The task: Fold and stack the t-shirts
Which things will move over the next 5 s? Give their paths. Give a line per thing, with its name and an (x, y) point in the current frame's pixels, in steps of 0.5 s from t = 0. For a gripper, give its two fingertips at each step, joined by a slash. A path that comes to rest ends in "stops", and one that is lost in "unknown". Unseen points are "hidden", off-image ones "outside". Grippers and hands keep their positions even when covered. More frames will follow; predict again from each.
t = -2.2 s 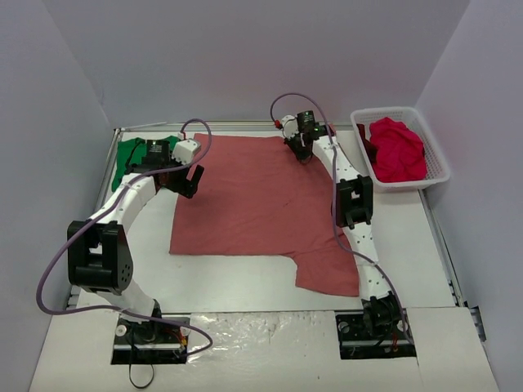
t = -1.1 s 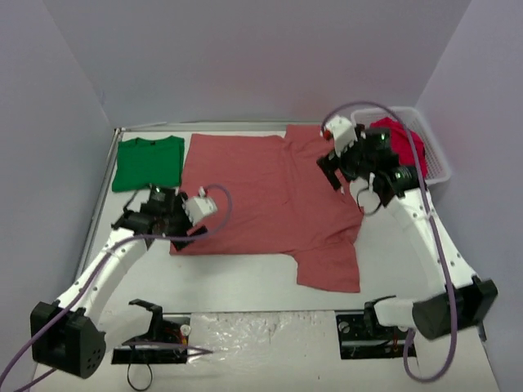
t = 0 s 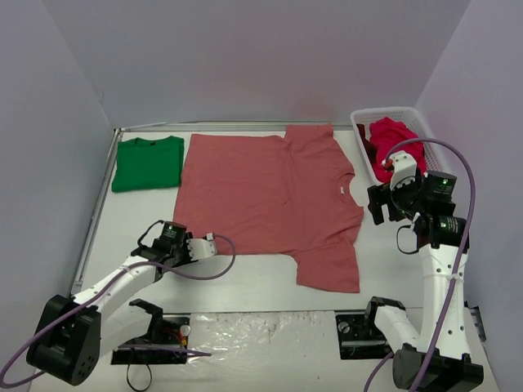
salmon red t-shirt: (270, 203) (270, 202) (271, 202) (271, 199) (268, 191) (264, 183) stops
robot's left gripper: (170, 245)/(172, 255) (170, 245)/(170, 246) (178, 225)/(179, 226) (177, 223)/(179, 224) (169, 218)/(171, 219) (167, 203)/(168, 204) (163, 199)/(165, 200) (160, 203)/(162, 204) (160, 205)/(162, 206) (162, 205)/(163, 206) (162, 212)/(164, 213)
robot's right gripper: (370, 205)/(396, 194) (371, 211)/(395, 198) (363, 237)/(364, 235) (349, 231)/(349, 230) (339, 206)/(340, 205) (326, 185)/(327, 184) (335, 233)/(338, 226) (332, 265)/(333, 254) (330, 271)/(331, 260) (330, 264)/(331, 261) (331, 252)/(331, 250)

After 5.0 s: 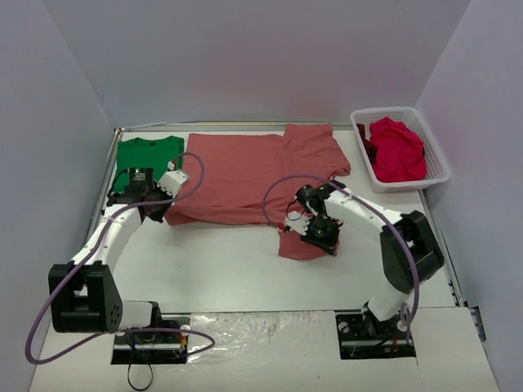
salmon red t-shirt: (263, 185) (261, 194) (259, 200) (260, 195) (261, 190) stops
robot's left gripper: (162, 211)/(164, 212) (156, 236)/(158, 238) (158, 249)/(159, 251) (155, 240)/(157, 241) (154, 226)/(156, 227) (161, 211)/(163, 213) (154, 203)/(161, 209) (140, 194)/(149, 201) (142, 205)/(153, 212) (142, 213)/(153, 219) (142, 213)/(153, 220)
robot's right gripper: (331, 254)/(331, 253) (341, 252)/(341, 250) (345, 245)/(346, 243) (341, 222)/(342, 220) (333, 196)/(334, 195) (323, 181)/(324, 179) (319, 190)/(325, 183) (323, 179)/(332, 169) (319, 208)/(326, 202) (311, 219)/(316, 215) (306, 218)/(311, 215)

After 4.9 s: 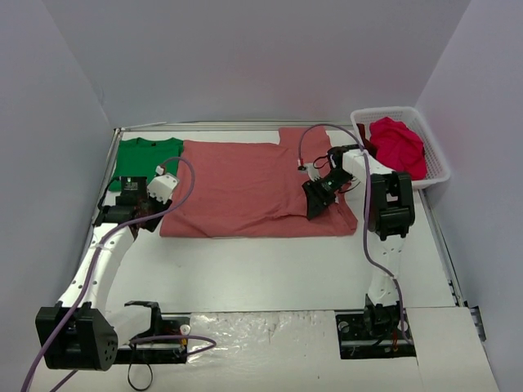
robot's left gripper: (142, 213)/(153, 220) (143, 215)/(154, 221) (143, 215)/(154, 222) (143, 216)/(154, 222) (143, 218)/(154, 225) (143, 218)/(153, 225) (144, 219)/(154, 226) (145, 221)/(155, 228) (149, 223)/(159, 230) (155, 236)/(162, 245) (159, 231)/(165, 239)
robot's right gripper: (308, 218)/(312, 215) (305, 214)/(308, 212) (300, 215)/(302, 213) (294, 214)/(298, 210) (298, 212)/(299, 211) (292, 208)/(293, 207) (291, 198)/(291, 196) (282, 198)/(287, 187) (292, 191)/(299, 177) (336, 216)/(349, 203) (347, 218)/(361, 207)

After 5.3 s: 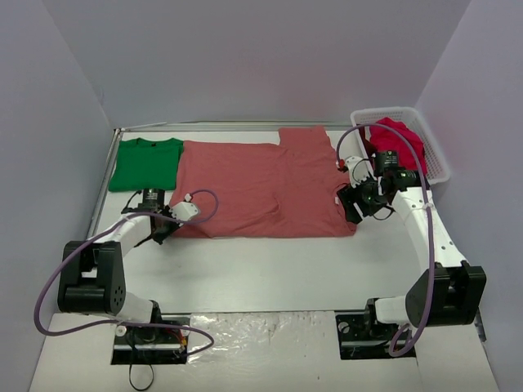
salmon red t-shirt: (261, 188) (261, 188) (261, 188) (261, 188) (261, 188) (262, 189) (264, 197) (267, 215) (269, 227) (269, 238) (269, 238)
robot's left gripper: (163, 234)/(164, 236) (164, 234)/(165, 235) (165, 234)/(166, 235) (165, 233)/(166, 234) (162, 228)/(163, 229) (155, 233)/(156, 234) (152, 240)/(153, 242) (148, 251)/(149, 253) (146, 258)/(148, 264) (148, 251)/(151, 258) (168, 197)/(175, 202)
robot's right gripper: (347, 219)/(362, 208) (351, 232)/(362, 223) (349, 240)/(359, 233) (342, 235)/(349, 229) (347, 232)/(348, 231) (351, 228)/(353, 227) (357, 230)/(358, 229) (370, 247)/(372, 245) (371, 259)/(381, 246) (370, 255)/(383, 237) (342, 189)/(356, 178)

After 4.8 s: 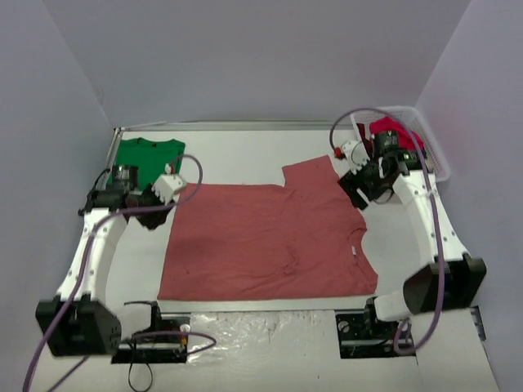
robot's left gripper: (159, 216)/(165, 221) (181, 181)/(188, 184) (186, 181)/(192, 184) (185, 187)/(188, 189) (186, 190)/(187, 191) (186, 191)/(187, 192) (187, 191)/(188, 191) (187, 191)/(188, 191) (187, 190)/(188, 191) (186, 181)/(187, 181) (182, 179)/(183, 180)
robot's right gripper: (355, 205)/(370, 190) (332, 195)/(343, 188) (332, 196)/(342, 188) (332, 197)/(342, 189) (331, 178)/(343, 171) (322, 167)/(336, 161) (317, 163)/(332, 158) (323, 160)/(328, 159) (326, 160)/(327, 159) (328, 158)/(329, 158) (336, 148)/(338, 147)

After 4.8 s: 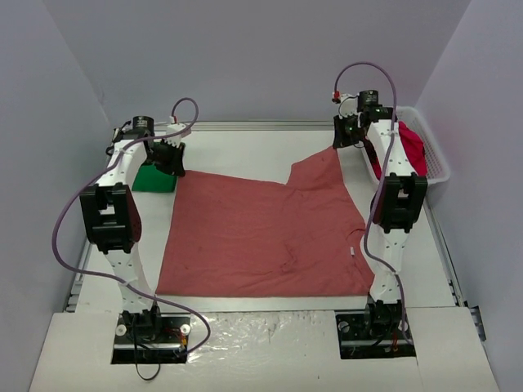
salmon red t-shirt: (267, 233) (266, 237) (265, 246) (264, 254) stops
robot's left gripper: (184, 175)/(185, 175) (174, 187)/(175, 187) (169, 206)/(171, 207) (170, 221)/(171, 222) (170, 236)/(172, 240) (164, 227)/(169, 232) (169, 220)/(174, 224) stops
robot's right gripper: (333, 147)/(334, 147) (342, 157)/(343, 156) (351, 178)/(352, 178) (352, 211)/(353, 210) (347, 250)/(354, 241) (341, 233)/(349, 221) (325, 231)/(331, 225) (318, 235)/(323, 231) (319, 236)/(320, 234) (316, 229)/(317, 229) (304, 254)/(304, 252)

